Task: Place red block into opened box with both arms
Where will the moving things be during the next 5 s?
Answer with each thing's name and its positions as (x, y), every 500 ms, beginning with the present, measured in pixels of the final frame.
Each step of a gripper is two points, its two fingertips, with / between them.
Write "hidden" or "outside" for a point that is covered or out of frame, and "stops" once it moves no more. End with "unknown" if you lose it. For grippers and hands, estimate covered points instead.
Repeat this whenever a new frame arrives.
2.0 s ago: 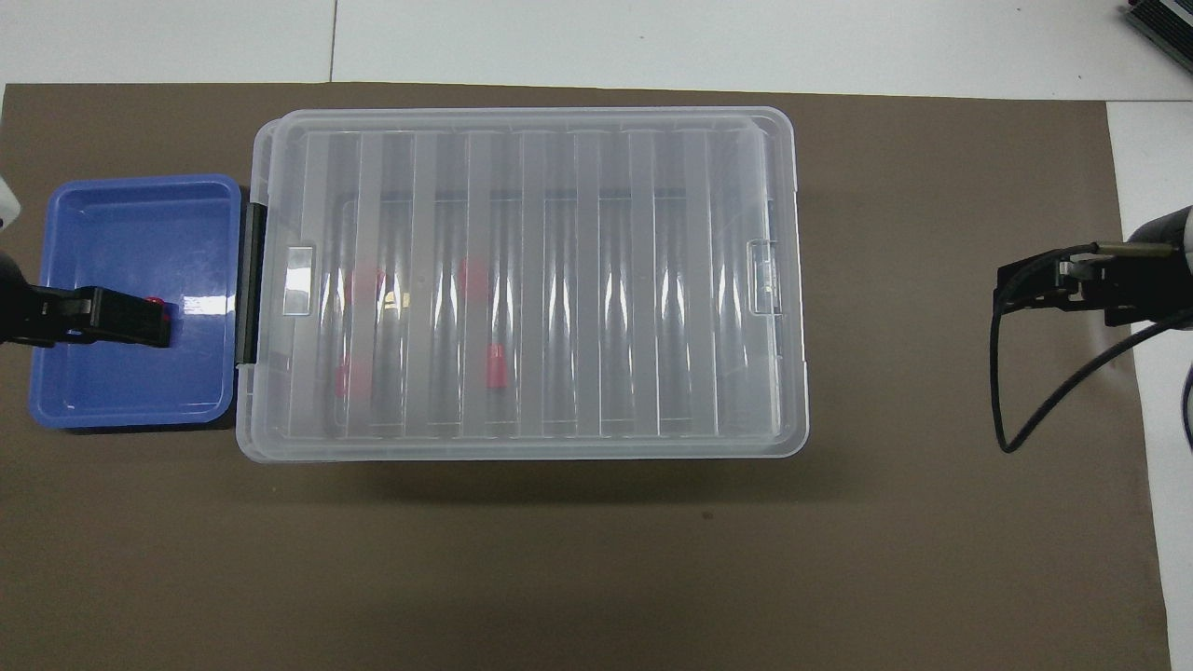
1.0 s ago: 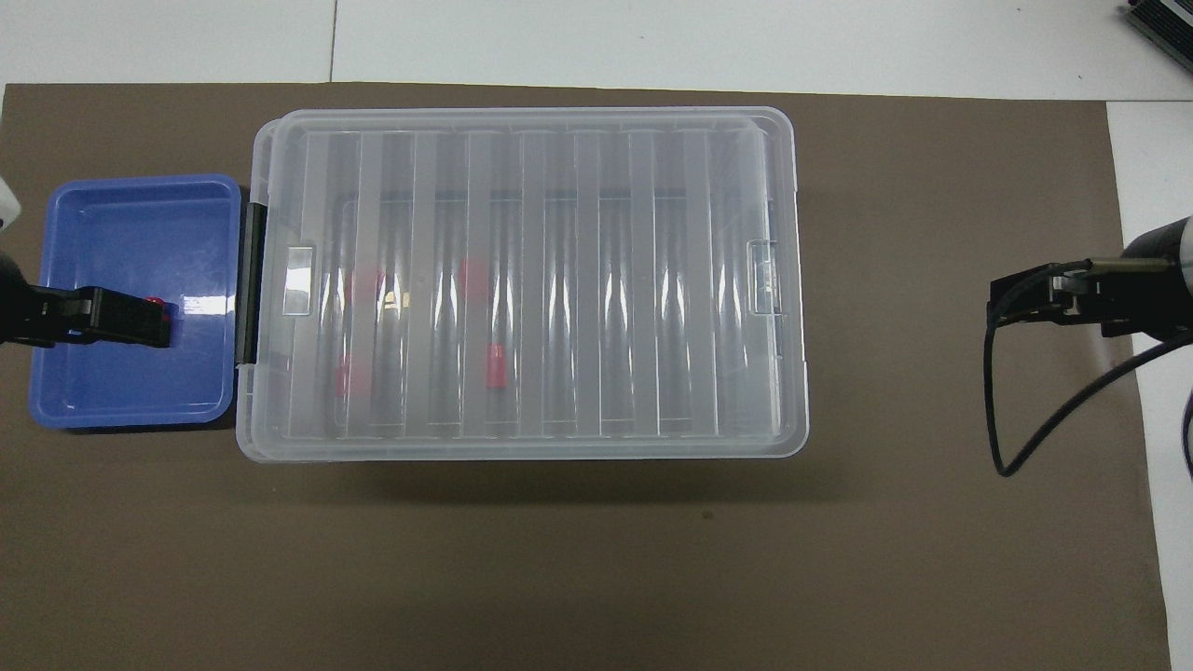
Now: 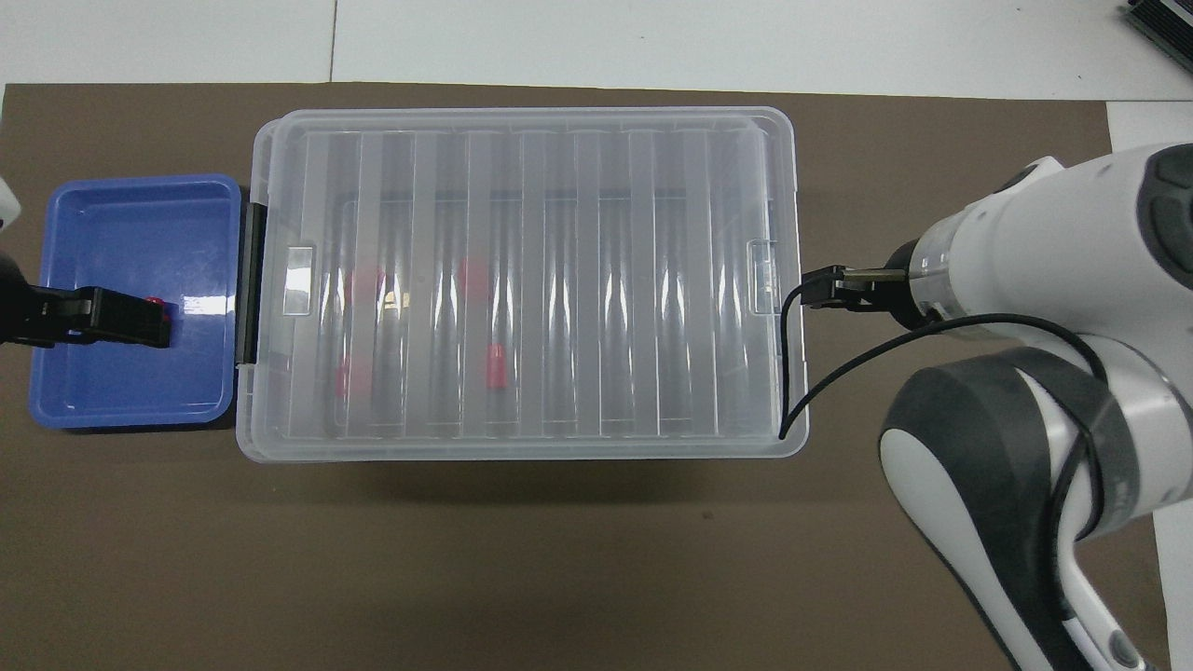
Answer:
clear plastic lid: (531, 281) (532, 281) (545, 281) (583, 281) (637, 281) (688, 281) (710, 281) stops
red block: (151, 321) (151, 321) (151, 321) (151, 321) (151, 321) (151, 321) (151, 321) (153, 320) (153, 313) (111, 281) (206, 258)
robot's left gripper: (157, 331)/(49, 333) (157, 331)/(49, 333) (157, 332)/(49, 333) (75, 329)/outside (73, 306)/outside (143, 330)/(69, 336) (177, 327)/(109, 331) (179, 328)/(121, 327) (167, 322)/(143, 321) (110, 284)/(82, 285) (231, 245)/(203, 258)
robot's right gripper: (904, 303)/(818, 297) (845, 301)/(766, 297) (867, 309)/(790, 306) (911, 300)/(837, 307) (958, 292)/(885, 310) (1018, 285)/(947, 313) (1028, 286)/(957, 314) (1028, 286)/(949, 305) (1016, 304)/(926, 311) (1071, 299)/(967, 296) (1084, 288)/(978, 280)

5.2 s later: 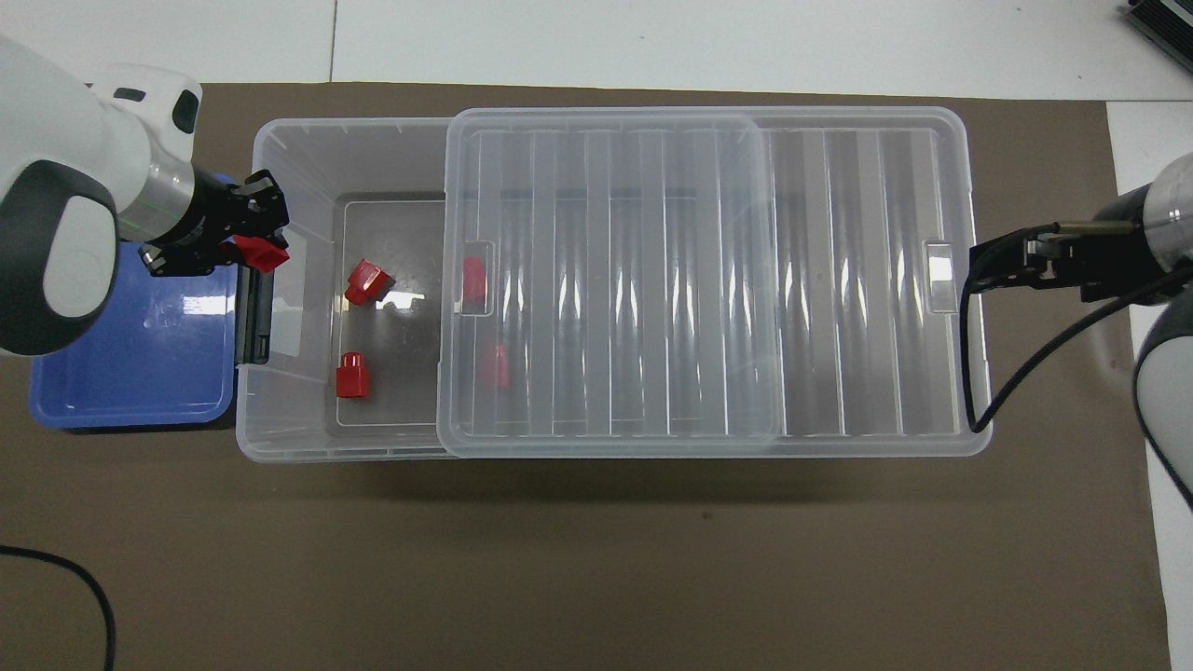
clear plastic lid: (712, 281) (712, 281) (712, 281) (712, 281) (712, 281) (712, 281) (712, 281) (686, 281) (634, 281) (563, 281) (529, 281)
red block: (261, 252) (345, 288) (390, 331) (419, 341) (415, 339) stops
robot's left gripper: (279, 238)/(253, 255) (400, 306)/(378, 322) (403, 330)/(382, 344) (423, 332)/(403, 345) (430, 315)/(380, 347) (334, 264)/(257, 298) (73, 309)/outside (28, 330)/outside (119, 327)/(10, 295) (134, 329)/(27, 297) (169, 302)/(59, 289)
robot's right gripper: (1083, 288)/(978, 281) (1083, 294)/(978, 287) (1093, 294)/(988, 285) (1092, 296)/(988, 287) (1098, 287)/(997, 277) (1065, 269)/(1031, 266) (1027, 260)/(1026, 260) (981, 258)/(980, 258) (900, 260)/(900, 260) (834, 274)/(833, 274) (805, 284)/(804, 284)

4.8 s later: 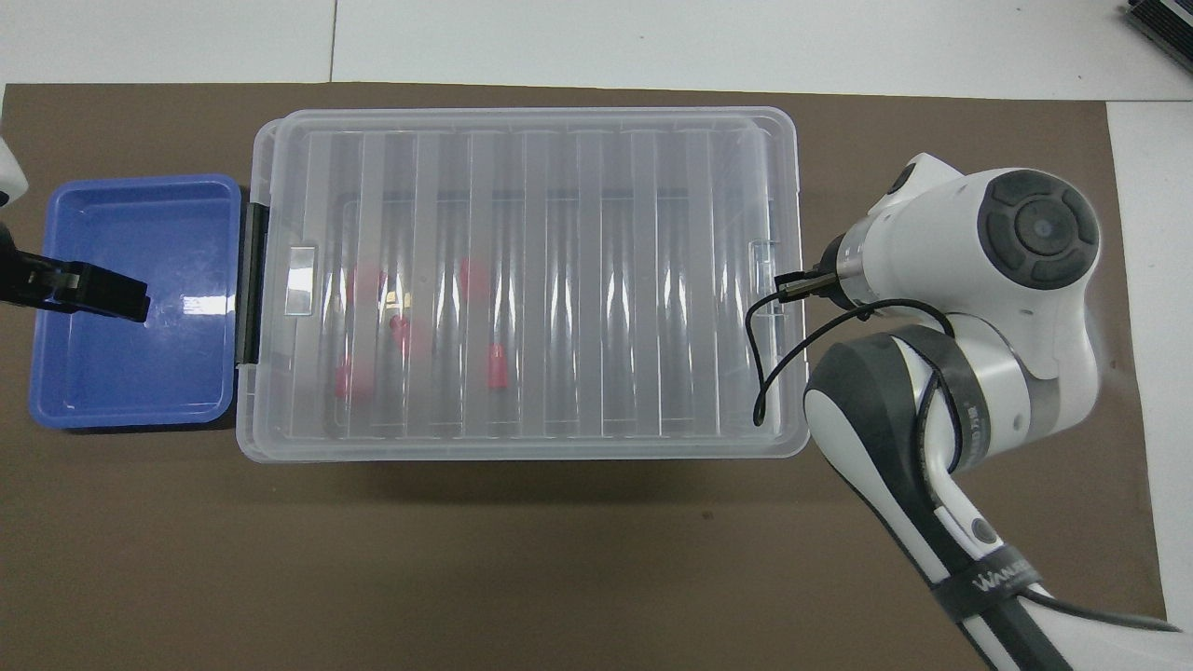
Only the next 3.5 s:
robot's left gripper: (132, 307)/(21, 293) (196, 296)/(89, 284) (187, 290)/(78, 279) (178, 289)/(69, 279) stops
robot's right gripper: (810, 282)/(809, 282) (802, 285)/(801, 285) (810, 289)/(809, 289) (931, 307)/(890, 309) (1038, 320)/(939, 321) (1087, 301)/(979, 298) stops

